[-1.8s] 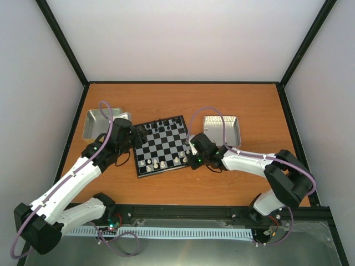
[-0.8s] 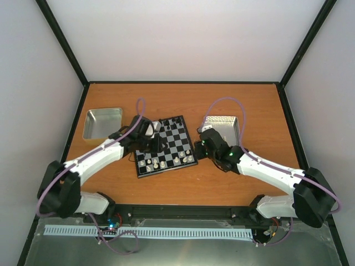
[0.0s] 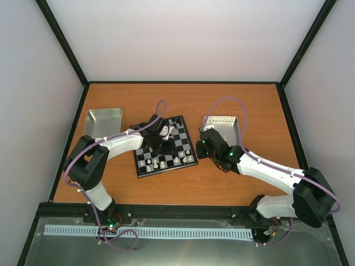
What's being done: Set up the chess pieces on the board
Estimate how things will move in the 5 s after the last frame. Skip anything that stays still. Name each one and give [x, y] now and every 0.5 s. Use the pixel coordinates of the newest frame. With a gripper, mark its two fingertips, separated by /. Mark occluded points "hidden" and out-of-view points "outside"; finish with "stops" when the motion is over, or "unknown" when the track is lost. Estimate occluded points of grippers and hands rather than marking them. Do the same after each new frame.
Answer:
white pawn: hidden hidden hidden [206, 129] [206, 129] [206, 129] hidden hidden hidden hidden [208, 120]
robot's left gripper: [176, 153]/[178, 153] [177, 156]/[178, 156] [176, 158]/[177, 158] [170, 141]/[173, 141] [156, 128]/[164, 128] [155, 129]/[164, 129] [154, 130]/[163, 130] [153, 131]/[162, 131] [152, 131]/[161, 131] [151, 131]/[161, 131] [161, 132]/[175, 134]
robot's right gripper: [197, 143]/[204, 142] [198, 143]/[204, 142] [199, 142]/[205, 141] [212, 128]/[222, 128] [212, 123]/[219, 127] [209, 126]/[213, 131] [207, 122]/[210, 128] [206, 125]/[209, 130] [206, 126]/[207, 128] [212, 127]/[212, 127] [210, 114]/[211, 115]

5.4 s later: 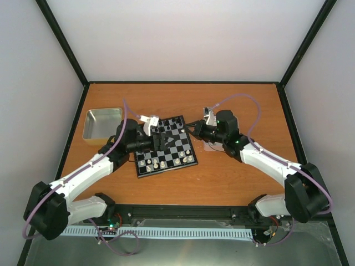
white pawn: [183, 131] [178, 132] [177, 133] [176, 134] [173, 139] hidden hidden hidden hidden hidden hidden
robot's left gripper: [168, 137]/[177, 138] [174, 137]/[179, 137] [176, 137]/[179, 137] [177, 137]/[178, 138] [174, 142]/[176, 143] [174, 143]/[175, 144] [168, 140]/[174, 145] [125, 127]/[140, 125] [120, 126]/[135, 123] stops
robot's right gripper: [184, 126]/[185, 127] [178, 128]/[178, 128] [176, 130]/[177, 130] [175, 131]/[178, 133] [172, 135]/[176, 135] [172, 139]/[175, 139] [176, 137]/[176, 137] [170, 149]/[171, 149] [160, 152]/[160, 152] [160, 158]/[160, 158] [159, 156]/[159, 156]

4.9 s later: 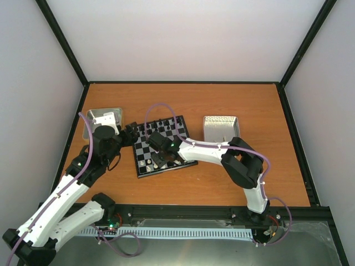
tall white chess piece: [225, 141] [225, 141] [225, 141] [225, 141] [225, 141] [225, 141] [224, 141] [221, 141] hidden [178, 135] [171, 137]
robot's left gripper: [120, 126]/[135, 123] [120, 126]/[135, 123] [120, 126]/[135, 123] [120, 126]/[135, 123] [118, 126]/[134, 122] [123, 128]/[140, 126] [124, 129]/[141, 126] [124, 129]/[141, 126] [132, 130]/[148, 128] [160, 138]/[171, 139] [168, 139]/[173, 137]
robot's right gripper: [159, 157]/[160, 156] [159, 156]/[160, 155] [159, 157]/[161, 155] [158, 156]/[161, 154] [181, 126]/[191, 125] [220, 135]/[229, 136] [219, 138]/[227, 140] [221, 136]/[223, 137] [220, 125]/[222, 126] [189, 124]/[191, 124] [168, 129]/[169, 129]

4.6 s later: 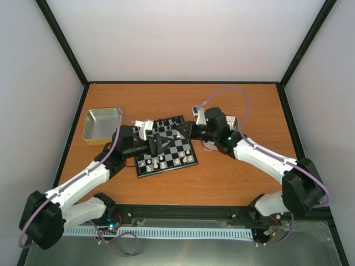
tall white chess piece: [178, 135] [169, 138] [167, 139] [166, 135] [164, 137] [167, 141] [176, 146] hidden hidden [169, 162] hidden
robot's left gripper: [164, 140]/[173, 140] [169, 138]/[173, 137] [171, 139]/[172, 139] [169, 137]/[170, 139] [166, 138]/[167, 141] [160, 131]/[168, 144] [131, 124]/[148, 130] [121, 119]/[140, 122] [123, 122]/[141, 124] [120, 124]/[139, 126] [119, 125]/[138, 127]
robot's right gripper: [177, 127]/[178, 127] [166, 130]/[168, 130] [164, 130]/[168, 130] [163, 129]/[169, 128] [162, 133]/[165, 131] [167, 132]/[168, 131] [174, 147]/[175, 146] [165, 154]/[166, 153] [165, 155]/[166, 154] [168, 161]/[169, 160] [166, 160]/[168, 159]

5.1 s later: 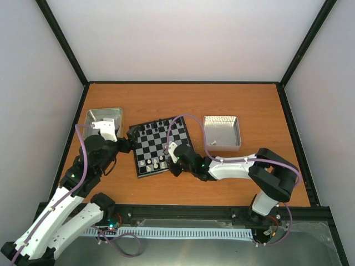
robot's left gripper: [119, 125]/[138, 127] [119, 125]/[138, 127] [119, 126]/[138, 127] [119, 126]/[138, 127] [117, 125]/[138, 127] [125, 125]/[145, 126] [136, 127]/[155, 128] [134, 126]/[153, 126] [134, 127]/[153, 126] [136, 123]/[155, 121] [138, 122]/[157, 120]
robot's right gripper: [166, 160]/[167, 159] [166, 160]/[167, 159] [166, 160]/[168, 159] [166, 160]/[172, 155] [182, 130]/[191, 128] [219, 131]/[230, 132] [218, 140]/[227, 140] [212, 148]/[220, 148] [210, 140]/[214, 141] [207, 138]/[213, 138] [209, 133]/[218, 132]

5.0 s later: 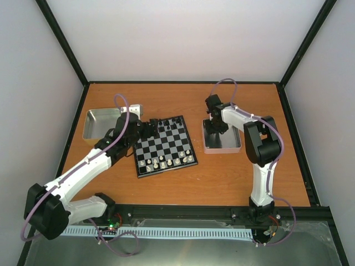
white pawn: hidden hidden [209, 129] [209, 133] [209, 135] hidden [168, 128] [164, 131] [159, 135] hidden hidden
robot's left gripper: [138, 122]/[157, 120] [137, 121]/[156, 120] [136, 120]/[155, 120] [136, 122]/[155, 122] [135, 123]/[154, 123] [136, 124]/[155, 124] [151, 128]/[164, 131] [153, 141]/[157, 142] [157, 136]/[158, 137] [159, 137]/[159, 137] [159, 138]/[159, 139]
robot's right gripper: [209, 132]/[217, 131] [208, 127]/[216, 126] [205, 124]/[213, 123] [205, 128]/[212, 128] [205, 132]/[210, 131] [208, 132]/[210, 132] [187, 112]/[188, 112] [155, 126]/[156, 126] [155, 130]/[156, 130] [155, 132]/[155, 132] [154, 134]/[156, 134]

